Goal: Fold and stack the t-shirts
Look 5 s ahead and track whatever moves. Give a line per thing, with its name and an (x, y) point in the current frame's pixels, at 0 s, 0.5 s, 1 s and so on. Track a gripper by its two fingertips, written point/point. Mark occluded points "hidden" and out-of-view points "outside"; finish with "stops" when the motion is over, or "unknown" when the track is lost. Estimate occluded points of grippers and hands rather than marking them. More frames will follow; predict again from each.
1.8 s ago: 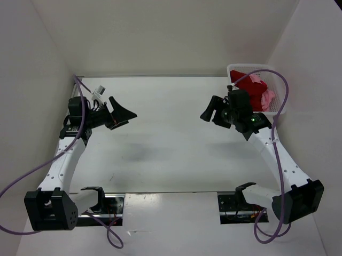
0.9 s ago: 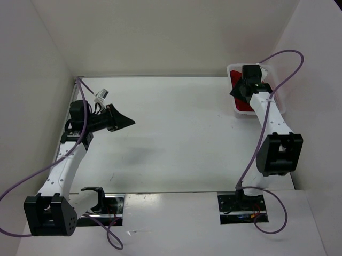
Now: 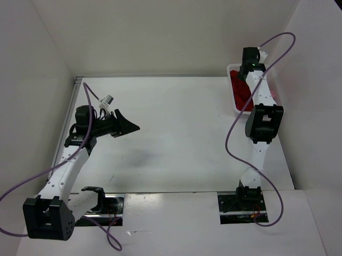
dark red t-shirt: (248, 92) (248, 92) (243, 79) (238, 66) (216, 78) (194, 93) (171, 107) (175, 120) (180, 133) (180, 136) (174, 138)
robot's left gripper: (135, 129)/(139, 127) (134, 129)/(139, 127) (134, 129)/(139, 127) (132, 123)/(138, 119) (127, 119)/(134, 114) (147, 138)/(155, 134) (129, 127)/(136, 120) (110, 120)/(117, 113) (123, 132)/(132, 126) (126, 128)/(133, 124) (129, 116)/(129, 116)
robot's right gripper: (242, 79)/(246, 81) (239, 84)/(248, 88) (249, 75)/(249, 75) (243, 8)/(243, 8) (205, 61)/(205, 61) (222, 81)/(222, 81) (152, 34)/(152, 34) (204, 58)/(204, 58) (210, 109)/(215, 112) (203, 130)/(206, 132) (201, 136)/(207, 140)

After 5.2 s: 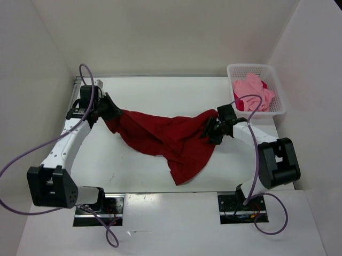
dark red t-shirt: (169, 139) (167, 138) (166, 138) (166, 138) (166, 138) (164, 138) (160, 139) (160, 137) (161, 128) stops
robot's left gripper: (123, 112)/(123, 112) (123, 102)/(123, 102) (113, 116)/(122, 110) (117, 129)/(121, 125) (120, 122)/(120, 122) (109, 133)/(114, 128) (107, 137)/(117, 127) (115, 130)/(119, 127) (113, 111)/(118, 107) (120, 98)/(121, 97) (117, 137)/(118, 136)
robot's right gripper: (200, 138)/(207, 142) (198, 129)/(205, 133) (203, 133)/(210, 137) (204, 129)/(209, 132) (203, 134)/(211, 139) (201, 135)/(209, 139) (204, 135)/(212, 140) (206, 137)/(206, 137) (207, 105)/(210, 107) (209, 115)/(210, 115) (203, 121)/(204, 121)

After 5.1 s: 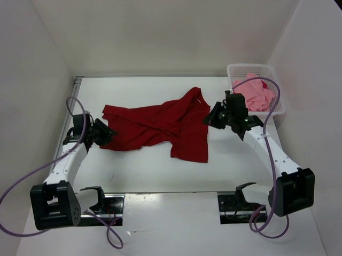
dark red t-shirt: (161, 126) (161, 126) (161, 126) (162, 125) (162, 125) (162, 125) (163, 121) (165, 113) (168, 104) (159, 97) (163, 68)
robot's left gripper: (113, 138)/(117, 133) (102, 151)/(104, 146) (102, 151)/(104, 146) (100, 142)/(100, 142) (100, 135)/(100, 135) (103, 133)/(103, 133) (107, 129)/(107, 129) (73, 60)/(73, 60) (69, 51)/(69, 51) (77, 50)/(77, 50) (78, 59)/(78, 59)
robot's right gripper: (203, 121)/(204, 122) (204, 134)/(205, 134) (203, 134)/(205, 135) (206, 149)/(210, 152) (205, 157)/(209, 160) (204, 158)/(206, 160) (201, 136)/(201, 136) (252, 37)/(252, 37) (238, 22)/(238, 22) (207, 34)/(207, 34) (220, 53)/(220, 53)

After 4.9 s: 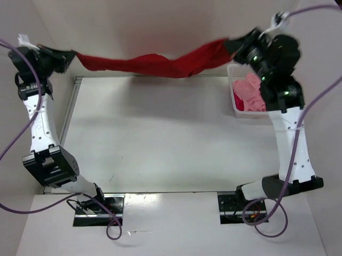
dark red t-shirt: (163, 62) (165, 108) (162, 118) (162, 115) (161, 108) (161, 107) (161, 107) (161, 107) (161, 107) (159, 116) (159, 127)
robot's left gripper: (76, 52)/(76, 52) (104, 128)/(104, 128) (94, 135)/(94, 135) (100, 126)/(100, 126) (101, 119)/(101, 119) (103, 109)/(104, 107) (97, 124)/(99, 120) (101, 132)/(103, 129) (101, 131)/(101, 131) (91, 147)/(91, 147) (87, 157)/(93, 141)
robot's right gripper: (223, 42)/(223, 42) (210, 147)/(210, 147) (211, 154)/(211, 154) (209, 127)/(209, 127) (212, 106)/(212, 106) (210, 99)/(213, 100) (217, 118)/(217, 118) (215, 132)/(221, 137) (218, 136)/(218, 136) (221, 145)/(221, 145) (216, 146)/(221, 153)

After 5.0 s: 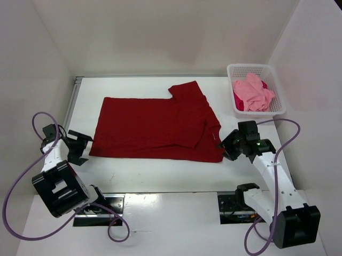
robot's left gripper: (87, 158)/(93, 142) (118, 132)/(118, 132) (140, 139)/(141, 139) (140, 142)/(140, 142) (137, 141)/(138, 141) (137, 137)/(137, 136) (136, 138)/(137, 137) (136, 138)/(137, 138) (135, 138)/(136, 138) (135, 139)/(136, 138) (135, 135)/(136, 134)
robot's right gripper: (216, 147)/(221, 153) (201, 148)/(202, 148) (192, 145)/(197, 148) (192, 145)/(194, 146) (183, 128)/(183, 129) (181, 125)/(182, 125) (193, 147)/(197, 149) (192, 147)/(194, 148) (192, 145)/(192, 145) (183, 128)/(183, 128) (174, 121)/(179, 123)

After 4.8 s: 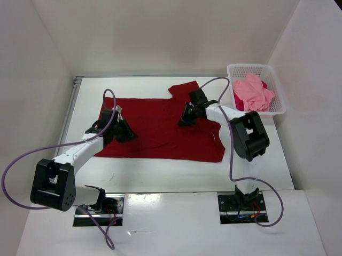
dark red t-shirt: (159, 127) (159, 127) (159, 128) (160, 132) (161, 136) stops
robot's left gripper: (136, 137)/(137, 136) (132, 136)/(133, 136) (132, 148)/(133, 147) (131, 160)/(132, 159) (122, 124)/(123, 123) (105, 107)/(109, 104) (101, 109)/(105, 106) (104, 108)/(104, 108) (103, 104)/(103, 104) (106, 103)/(106, 103) (107, 103)/(107, 103)
robot's right gripper: (178, 124)/(179, 124) (179, 129)/(179, 129) (178, 150)/(178, 150) (183, 158)/(183, 158) (181, 150)/(181, 150) (177, 134)/(177, 134) (178, 134)/(178, 134) (179, 124)/(179, 124) (191, 92)/(192, 92) (193, 83)/(198, 85) (191, 87)/(197, 88)

